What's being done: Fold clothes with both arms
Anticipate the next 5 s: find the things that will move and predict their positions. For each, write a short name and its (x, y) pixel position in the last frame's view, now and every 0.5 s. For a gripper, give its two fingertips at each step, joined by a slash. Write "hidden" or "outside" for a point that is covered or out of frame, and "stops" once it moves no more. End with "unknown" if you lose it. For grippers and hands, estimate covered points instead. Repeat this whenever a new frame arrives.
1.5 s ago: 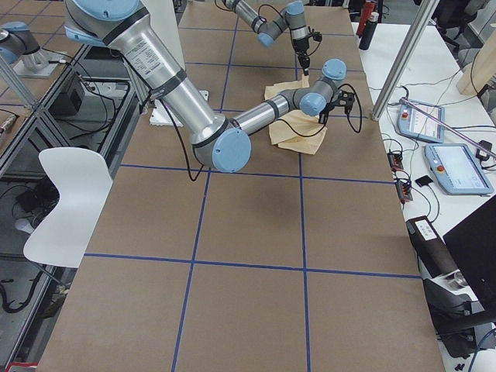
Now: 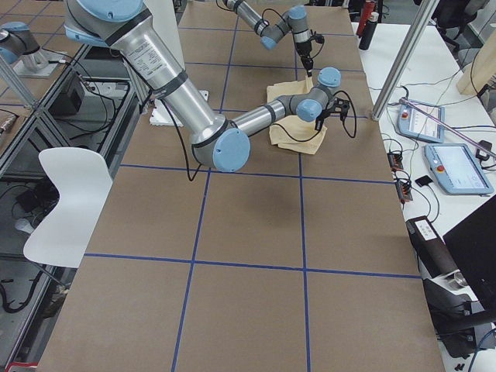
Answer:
pale yellow shirt: (295, 115) (296, 116) (296, 117) (296, 117) (296, 117) (296, 117) (296, 117) (296, 117) (296, 117) (292, 118) (270, 127)
robot's left gripper: (310, 77)/(310, 77) (309, 78)/(309, 78) (307, 77)/(310, 78) (303, 70)/(309, 72) (302, 65)/(307, 66) (301, 61)/(306, 63) stops
robot's right gripper: (317, 129)/(317, 129) (317, 126)/(317, 127) (317, 128)/(316, 133) (317, 122)/(315, 138) (295, 125)/(292, 141) (281, 131)/(276, 147) (277, 136)/(273, 150) (274, 140)/(273, 144) (274, 142)/(273, 142) (265, 140)/(265, 140) (234, 144)/(234, 145)

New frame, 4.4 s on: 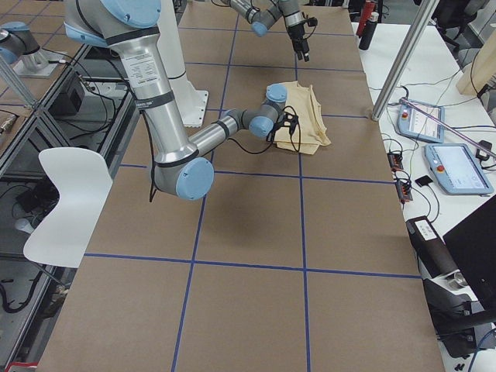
pale yellow shirt: (295, 117) (274, 125) (252, 134) (236, 140) stops
robot's left gripper: (301, 60)/(307, 61) (302, 59)/(308, 60) (303, 58)/(309, 60) (303, 58)/(309, 59) (286, 61)/(291, 62) (253, 84)/(258, 85) (246, 98)/(252, 102) (246, 102)/(251, 106) (245, 104)/(250, 107) (245, 106)/(248, 108) (250, 102)/(250, 103)
robot's right gripper: (269, 140)/(269, 140) (240, 143)/(240, 144) (203, 141)/(203, 141) (186, 128)/(183, 134) (226, 104)/(219, 119) (257, 99)/(251, 117) (265, 98)/(261, 116) stops

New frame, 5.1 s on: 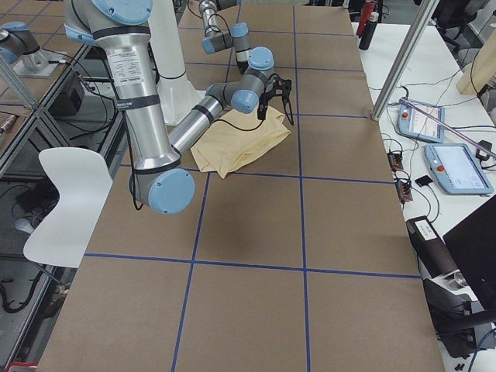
pale yellow shirt: (238, 137) (253, 126) (267, 116) (275, 117) (280, 117) stops
robot's left gripper: (253, 100)/(253, 100) (271, 89)/(271, 89) (293, 88)/(293, 88) (309, 94)/(309, 94) (315, 91)/(317, 92) (312, 79)/(318, 81) (304, 67)/(308, 70) stops
robot's right gripper: (267, 100)/(264, 118) (268, 101)/(264, 120) (268, 102)/(264, 120) (269, 103)/(265, 121) (271, 104)/(268, 122) (276, 109)/(275, 126) (272, 112)/(275, 126) (265, 112)/(267, 124) (254, 121)/(256, 131) (250, 129)/(251, 136) (246, 130)/(247, 136)

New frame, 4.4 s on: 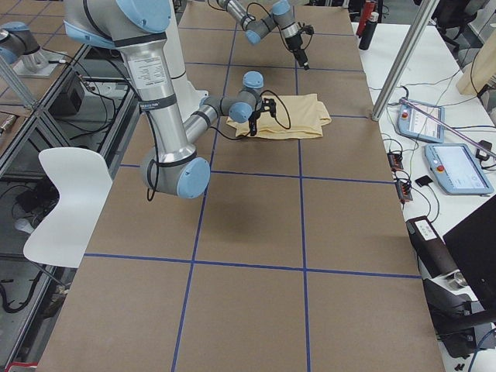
robot's right gripper: (251, 128)/(252, 136) (247, 130)/(248, 136) (244, 131)/(244, 135) (242, 134)/(242, 134) (237, 136)/(237, 136) (236, 132)/(236, 139) (240, 123)/(241, 138) (253, 117)/(255, 131) (264, 119)/(267, 131) (272, 124)/(275, 134) (272, 131)/(273, 137)

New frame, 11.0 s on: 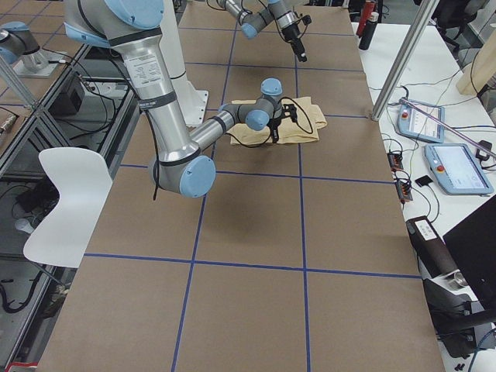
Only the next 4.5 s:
robot's left gripper: (302, 61)/(305, 62) (302, 61)/(305, 62) (302, 61)/(305, 62) (302, 61)/(305, 62) (302, 61)/(305, 62) (302, 61)/(305, 62) (302, 61)/(305, 62) (302, 61)/(305, 62) (301, 61)/(305, 61) (280, 71)/(284, 70)
robot's right gripper: (273, 136)/(275, 142) (279, 128)/(284, 142) (291, 126)/(296, 138) (296, 132)/(297, 137) (295, 134)/(297, 139) (296, 137)/(296, 137) (299, 137)/(299, 137) (300, 143)/(301, 145) (301, 131)/(305, 142) (296, 113)/(298, 130)

